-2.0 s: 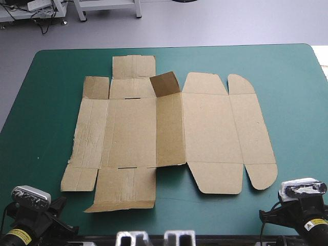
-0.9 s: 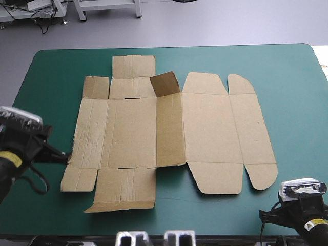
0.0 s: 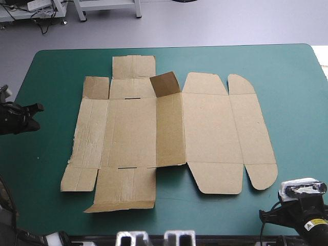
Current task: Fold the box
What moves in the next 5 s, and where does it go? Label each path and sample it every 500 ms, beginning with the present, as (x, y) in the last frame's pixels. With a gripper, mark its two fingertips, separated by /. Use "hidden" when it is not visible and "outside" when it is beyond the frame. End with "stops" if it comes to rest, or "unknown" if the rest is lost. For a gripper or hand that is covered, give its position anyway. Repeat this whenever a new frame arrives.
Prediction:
cardboard box: (169, 134) (169, 134) (169, 134) (169, 134) (170, 134) (169, 127) (189, 126) (184, 152) (178, 153) stops
left gripper: (39, 127)/(38, 129) (63, 140)/(53, 145) (79, 140)/(67, 146) (85, 145)/(76, 151) (94, 148)/(91, 151) (97, 129)/(95, 131) (127, 83)/(125, 85) (149, 86)/(148, 84) (152, 89)/(151, 90) (152, 91)/(152, 93) (152, 92)/(152, 95)
right gripper: (288, 195)/(291, 194) (288, 195)/(291, 194) (288, 195)/(291, 194) (288, 195)/(291, 194) (288, 195)/(291, 194) (288, 195)/(291, 194) (288, 195)/(291, 194) (288, 195)/(291, 194) (284, 179)/(287, 178) (280, 119)/(282, 116) (265, 74)/(267, 71)

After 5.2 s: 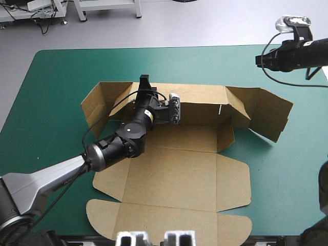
cardboard box: (178, 154) (179, 154) (177, 155) (169, 157) (167, 157) (167, 157) (168, 156) (172, 151) (177, 151) (195, 153) (197, 152)
left gripper: (153, 93)/(153, 95) (153, 93)/(153, 95) (152, 93)/(152, 95) (152, 93)/(152, 95) (152, 93)/(152, 95) (152, 93)/(152, 95) (152, 92)/(152, 95) (153, 91)/(153, 94) (159, 87)/(159, 102) (177, 95)/(174, 112) (163, 79)/(167, 89)
right gripper: (259, 63)/(260, 60) (248, 81)/(249, 79) (251, 95)/(251, 92) (236, 115)/(237, 112) (223, 123)/(223, 125) (220, 130)/(221, 129) (219, 132)/(222, 128) (221, 115)/(227, 110) (225, 106)/(228, 105) (225, 102)/(229, 102) (222, 97)/(225, 97)

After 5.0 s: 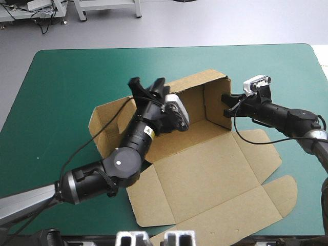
cardboard box: (197, 152) (188, 147) (190, 157) (190, 159) (191, 160) (191, 161) (191, 161) (190, 160) (181, 114) (174, 86) (173, 84)
left gripper: (162, 78)/(167, 88) (72, 57)/(85, 62) (38, 87)/(52, 90) (42, 91)/(54, 94) (46, 95)/(56, 98) (52, 100)/(60, 102) (60, 105)/(66, 107) (68, 109)/(71, 111) (61, 86)/(62, 89) (65, 68)/(64, 70) (83, 54)/(82, 57)
right gripper: (221, 97)/(225, 97) (210, 87)/(214, 87) (220, 98)/(225, 97) (223, 86)/(231, 86) (225, 74)/(237, 76) (224, 79)/(235, 81) (221, 95)/(230, 95) (219, 109)/(225, 107) (230, 59)/(236, 59) (238, 29)/(243, 30) (240, 25)/(245, 26)

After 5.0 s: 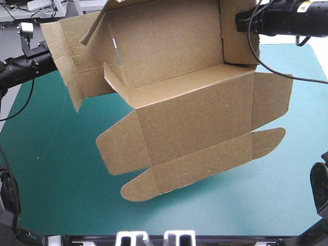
cardboard box: (173, 84) (176, 83) (182, 83) (189, 83) (189, 85) (185, 89) (182, 96) (173, 117) (171, 156) (174, 157) (175, 156)
left gripper: (81, 55)/(80, 57) (98, 54)/(98, 57) (113, 55)/(113, 58) (127, 57)/(127, 60) (132, 59)/(129, 63) (136, 58)/(129, 63) (129, 63)/(121, 69) (124, 76)/(117, 78) (132, 107)/(127, 107) (138, 116)/(132, 114) (144, 112)/(127, 109)
right gripper: (240, 25)/(245, 26) (238, 24)/(244, 25) (235, 23)/(241, 24) (234, 24)/(240, 25) (232, 26)/(237, 27) (225, 30)/(231, 30) (222, 37)/(227, 37) (218, 61)/(223, 61) (214, 106)/(219, 105) (207, 109)/(213, 108) (210, 103)/(221, 99)

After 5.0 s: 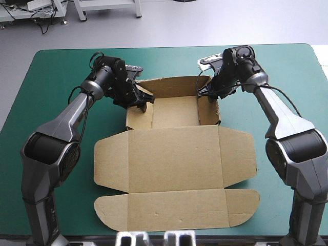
cardboard box: (175, 156) (175, 156) (175, 156) (175, 156) (187, 155) (263, 149) (277, 157) (279, 157) stops
left gripper: (145, 111)/(127, 108) (135, 77)/(118, 77) (107, 116)/(98, 117) (78, 155)/(78, 158) (73, 182)/(75, 186) (72, 182)/(74, 185) (69, 180)/(70, 184) (60, 171)/(63, 174) (54, 166)/(57, 168) (70, 187)/(73, 190) (72, 191)/(74, 193)
right gripper: (210, 102)/(222, 98) (212, 80)/(227, 79) (210, 93)/(224, 91) (207, 106)/(221, 104) (218, 106)/(223, 104) (309, 108)/(314, 107) (326, 129)/(327, 129) outside outside (283, 183)/(316, 180) (274, 190)/(307, 184)

